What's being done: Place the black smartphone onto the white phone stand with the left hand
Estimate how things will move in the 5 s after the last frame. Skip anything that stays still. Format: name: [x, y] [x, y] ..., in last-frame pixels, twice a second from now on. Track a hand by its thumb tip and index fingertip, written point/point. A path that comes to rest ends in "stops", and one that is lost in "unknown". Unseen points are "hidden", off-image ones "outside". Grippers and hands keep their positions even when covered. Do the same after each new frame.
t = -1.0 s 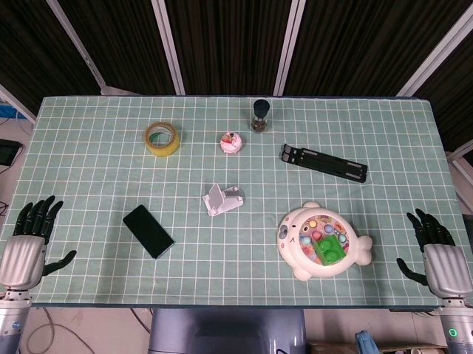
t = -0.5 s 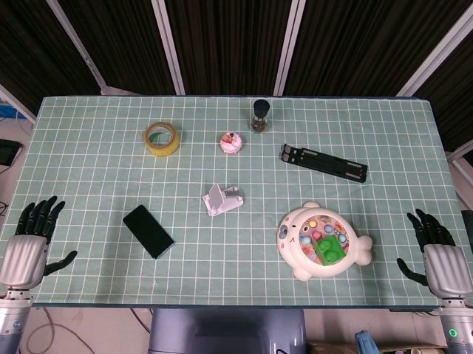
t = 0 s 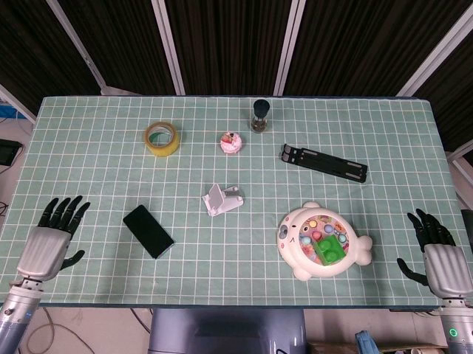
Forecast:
black smartphone: [149, 232] [149, 232] [149, 232] [149, 232] [147, 233] [146, 234] [150, 229] [163, 214] [181, 198] [197, 194] [207, 192]
left hand: [84, 251]/[89, 203] [103, 246]/[129, 204] [133, 237]/[152, 214] [143, 240]/[160, 218] [143, 242]/[162, 220] [143, 243]/[162, 221] [146, 238]/[165, 214] [162, 227]/[172, 196] [191, 213]/[187, 181] [206, 209]/[197, 180] [214, 207]/[203, 181]

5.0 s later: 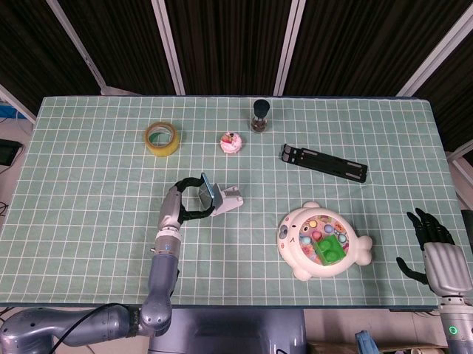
left hand: [214, 207]/[203, 181] [218, 206]/[208, 180] [220, 206]/[209, 181] [220, 206]/[211, 182] [220, 206]/[211, 182] [221, 206]/[211, 181] [220, 206]/[208, 178] [217, 205]/[204, 174] [216, 207]/[203, 174] [211, 211]/[194, 172] [194, 214]/[179, 172]

